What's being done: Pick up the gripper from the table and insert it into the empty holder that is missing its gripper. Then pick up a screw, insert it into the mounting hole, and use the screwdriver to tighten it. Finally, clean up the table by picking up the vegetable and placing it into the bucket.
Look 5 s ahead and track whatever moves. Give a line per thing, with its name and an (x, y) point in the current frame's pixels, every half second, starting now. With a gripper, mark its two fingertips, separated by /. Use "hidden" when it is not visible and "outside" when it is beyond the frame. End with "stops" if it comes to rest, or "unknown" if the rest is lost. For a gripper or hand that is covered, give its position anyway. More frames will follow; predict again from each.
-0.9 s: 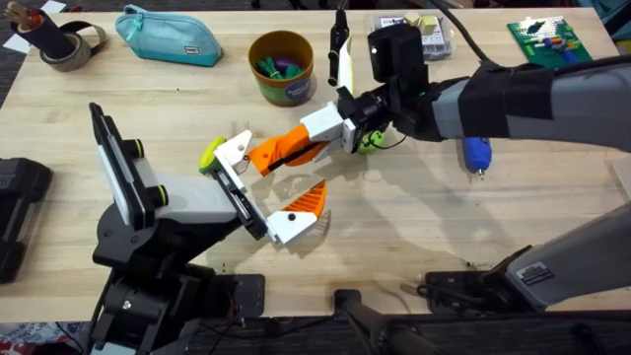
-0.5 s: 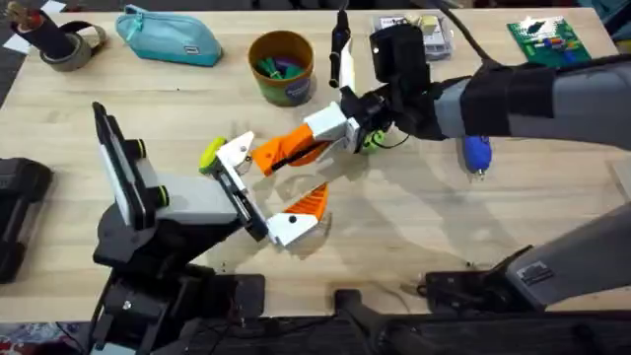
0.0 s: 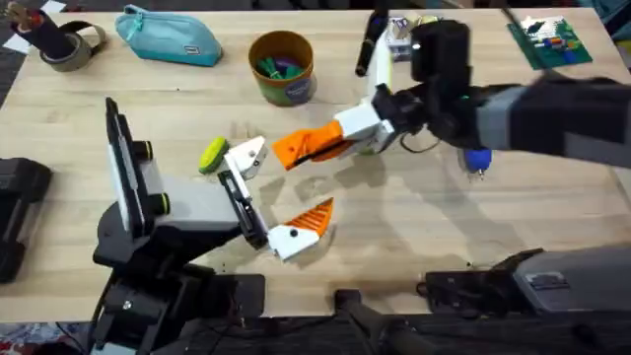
orange gripper finger: (301, 146) (314, 163) (305, 166) (296, 170) (294, 171) (290, 169) (291, 169) (294, 171) (296, 176) (295, 173) (291, 172)
left gripper: (264, 138)/(333, 197) (265, 140)/(330, 209) (266, 143)/(328, 212) stops
right gripper: (302, 146)/(308, 160) (318, 163)/(321, 175) (307, 167)/(312, 178) (296, 171)/(302, 182) (294, 172)/(300, 182) (292, 170)/(297, 182) (293, 171)/(296, 183) (296, 173)/(299, 185) (299, 177)/(302, 188) (296, 174)/(299, 187) (292, 172)/(295, 185)

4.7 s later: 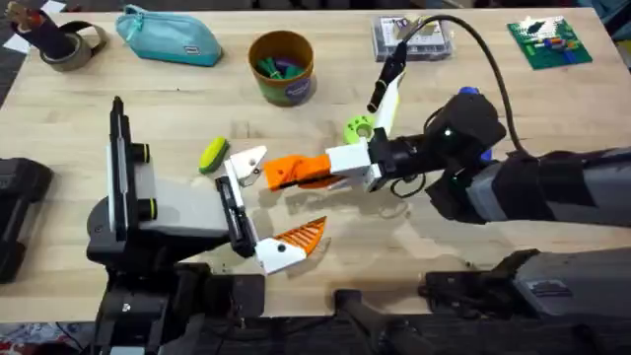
orange gripper finger: (293, 171) (290, 172) (288, 174) (286, 174) (284, 174) (282, 175) (268, 167) stops
left gripper: (266, 147)/(326, 216) (266, 147)/(326, 216) (266, 147)/(326, 215) (265, 146)/(326, 213) (265, 145)/(326, 213) (265, 146)/(326, 214) (262, 144)/(324, 211) (262, 144)/(324, 211) (263, 144)/(324, 211) (271, 147)/(325, 212) (300, 160)/(326, 214)
right gripper: (294, 172)/(297, 184) (291, 173)/(294, 186) (287, 174)/(291, 187) (285, 174)/(289, 187) (282, 174)/(286, 187) (280, 175)/(284, 187) (264, 167)/(269, 179) (264, 165)/(269, 177) (264, 162)/(269, 176) (263, 160)/(270, 175) (262, 154)/(273, 177)

